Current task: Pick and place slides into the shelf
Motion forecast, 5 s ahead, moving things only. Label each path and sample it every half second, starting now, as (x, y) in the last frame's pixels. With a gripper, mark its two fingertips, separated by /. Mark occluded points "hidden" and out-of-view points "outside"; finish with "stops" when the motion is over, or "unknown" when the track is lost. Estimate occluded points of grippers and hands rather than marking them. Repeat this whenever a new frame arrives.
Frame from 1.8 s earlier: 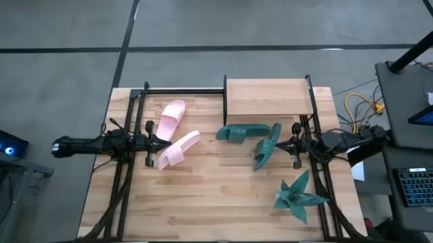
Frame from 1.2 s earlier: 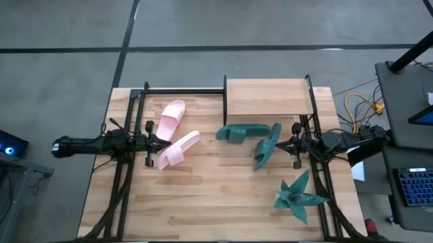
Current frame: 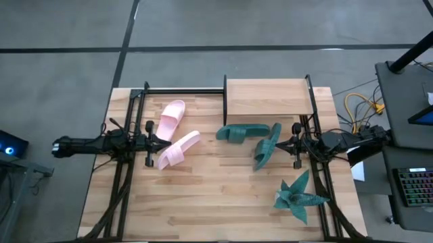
robot's right gripper: (275, 145)/(275, 145) (275, 145)/(275, 145) (275, 145)/(275, 145) (275, 145)/(275, 145) (275, 145)/(275, 145) (275, 145)/(275, 145) (275, 145)/(275, 145) (275, 145)/(275, 145) (275, 145)/(275, 145) (277, 142)/(277, 142) (275, 140)/(275, 135)

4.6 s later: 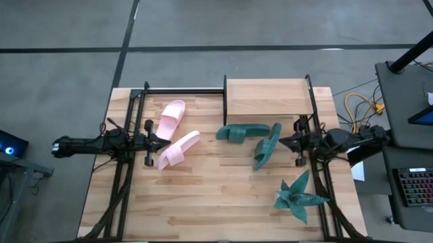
robot's right gripper: (279, 140)/(279, 140) (274, 141)/(274, 134) (267, 142)/(268, 132) (260, 155)/(259, 147) (260, 161)/(259, 153) (258, 159)/(256, 153) (260, 159)/(257, 153) (264, 155)/(260, 149) (266, 151)/(263, 147) (268, 147)/(268, 147) (267, 149)/(267, 149)

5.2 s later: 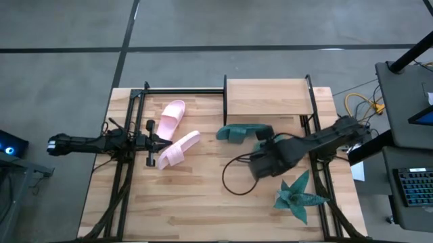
green slide sandal: (268, 148) (264, 136) (276, 122) (290, 109) (297, 102) stops
robot's right gripper: (264, 146)/(264, 146) (267, 132)/(267, 132) (280, 120)/(280, 120) (299, 107)/(299, 106) (307, 102)/(307, 102) (307, 103)/(308, 103) (303, 111)/(303, 111) (306, 107)/(306, 107) (311, 99)/(311, 99) (310, 101)/(310, 101) (307, 106)/(308, 104)

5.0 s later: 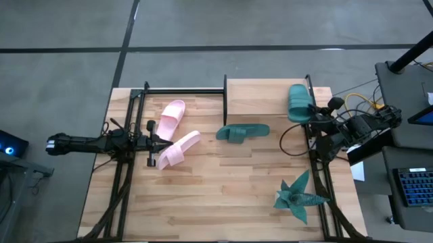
green slide sandal: (300, 103) (299, 104) (298, 104) (297, 104) (297, 104) (296, 104) (295, 110) (294, 115) (294, 120) (298, 120) (298, 120)
robot's right gripper: (307, 106)/(308, 104) (304, 110)/(307, 105) (304, 112)/(305, 109) (302, 103)/(302, 103) (311, 98)/(311, 98) (307, 105)/(307, 105) (305, 111)/(309, 105) (303, 117)/(306, 110) (305, 115)/(308, 109) (304, 115)/(306, 108) (300, 119)/(303, 111)

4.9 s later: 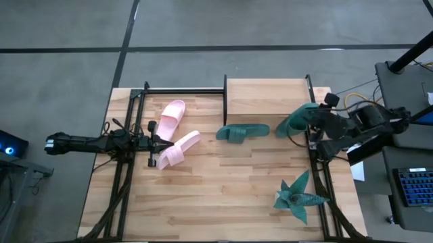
green slide sandal: (298, 120) (298, 120) (298, 120) (298, 120) (298, 121) (299, 122) (300, 123) (294, 109) (288, 95) (290, 91) (289, 91)
robot's right gripper: (302, 116)/(305, 109) (298, 137)/(300, 126) (297, 142)/(299, 132) (296, 140)/(298, 130) (293, 136)/(296, 127) (293, 134)/(295, 129) (293, 131)/(293, 131) (290, 128)/(290, 128) (291, 105)/(291, 105) (293, 97)/(293, 97) (293, 94)/(293, 94)

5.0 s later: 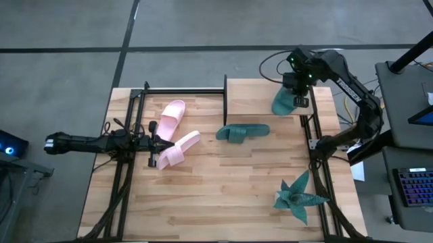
green slide sandal: (289, 91) (288, 91) (287, 91) (287, 90) (287, 90) (287, 90) (287, 91) (289, 92) (292, 94) (296, 97) (298, 99)
robot's right gripper: (293, 94)/(293, 94) (295, 92)/(295, 88) (294, 91)/(295, 85) (284, 88)/(286, 84) (285, 104)/(287, 98) (282, 104)/(286, 93) (282, 101)/(283, 92) (284, 97)/(286, 90) (288, 96)/(288, 96) (297, 99)/(297, 99) (300, 107)/(300, 107)

